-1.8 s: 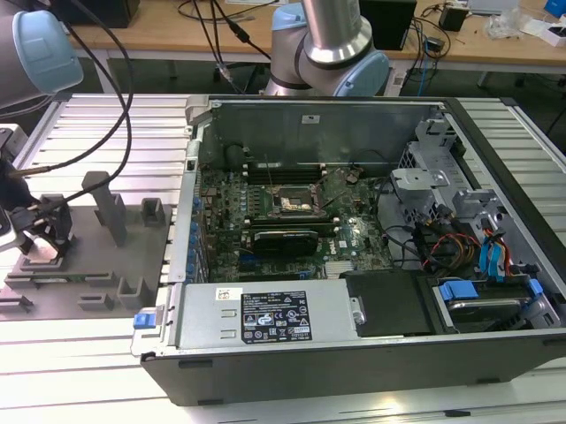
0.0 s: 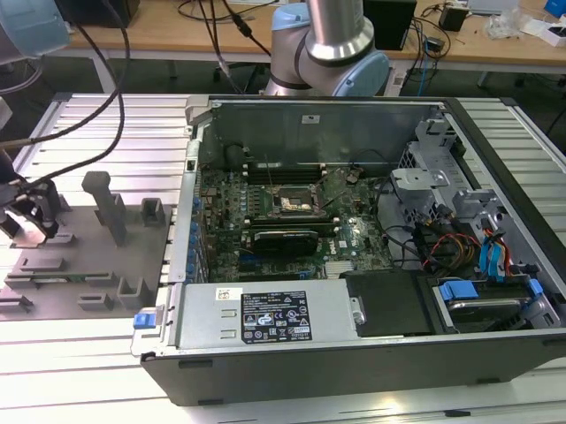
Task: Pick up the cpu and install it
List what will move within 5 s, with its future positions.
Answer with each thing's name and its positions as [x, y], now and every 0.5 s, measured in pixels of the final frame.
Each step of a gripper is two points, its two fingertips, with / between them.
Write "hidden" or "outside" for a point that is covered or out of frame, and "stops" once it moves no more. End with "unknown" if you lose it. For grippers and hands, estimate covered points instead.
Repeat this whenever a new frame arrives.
silver square CPU: [29, 234] [23, 226] [17, 219] [11, 211] [7, 203] [3, 194] hidden hidden hidden hidden hidden
gripper: [58, 236]/[27, 237] [54, 231]/[23, 232] [48, 222]/[16, 223] [42, 212]/[9, 212] [36, 203]/[2, 204] [32, 197]/outside [26, 189]/outside [20, 180]/outside [11, 167]/outside outside outside

